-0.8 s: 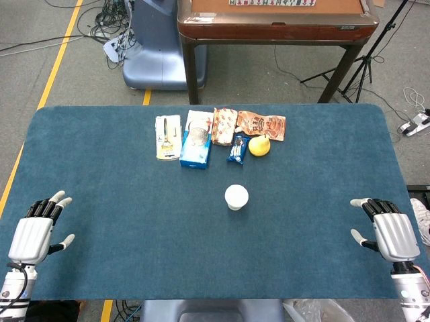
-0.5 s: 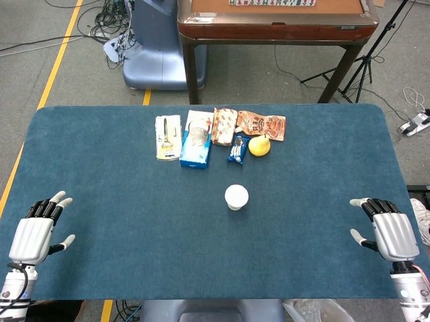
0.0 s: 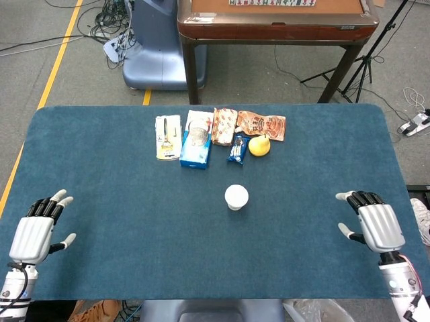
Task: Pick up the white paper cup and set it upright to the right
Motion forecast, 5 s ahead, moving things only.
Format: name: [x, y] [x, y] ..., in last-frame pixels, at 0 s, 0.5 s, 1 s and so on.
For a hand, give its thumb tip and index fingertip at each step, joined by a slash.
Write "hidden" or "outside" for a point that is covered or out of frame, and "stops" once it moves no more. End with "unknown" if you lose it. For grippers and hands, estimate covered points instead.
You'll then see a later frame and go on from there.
white paper cup: [236, 197] [236, 197] [236, 197] [236, 197] [236, 197] [236, 198] [239, 198] [256, 196] [278, 193] [280, 197] [272, 194]
right robot hand: [339, 224]/[337, 196] [300, 216]/[291, 189] [272, 213]/[259, 185] [248, 210]/[232, 182] [242, 209]/[227, 183] [241, 207]/[228, 184] [245, 206]/[233, 186] [261, 202]/[250, 184] [282, 200]/[270, 183] [285, 204]/[267, 183] [283, 209]/[262, 176]

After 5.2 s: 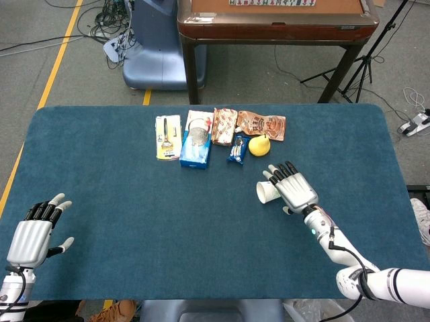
white paper cup: [270, 191] [271, 188] [270, 188] [270, 188] [271, 188] [274, 185] [284, 182] [289, 183] [285, 185] [280, 188] [280, 188]
right robot hand: [284, 209]/[264, 172] [293, 201]/[283, 172] [287, 198]/[280, 174] [282, 196]/[276, 174] [280, 195]/[274, 176] [283, 191]/[277, 174] [291, 187]/[281, 170] [294, 184]/[282, 170] [291, 187]/[273, 170] [295, 192]/[274, 168] [309, 195]/[300, 169]

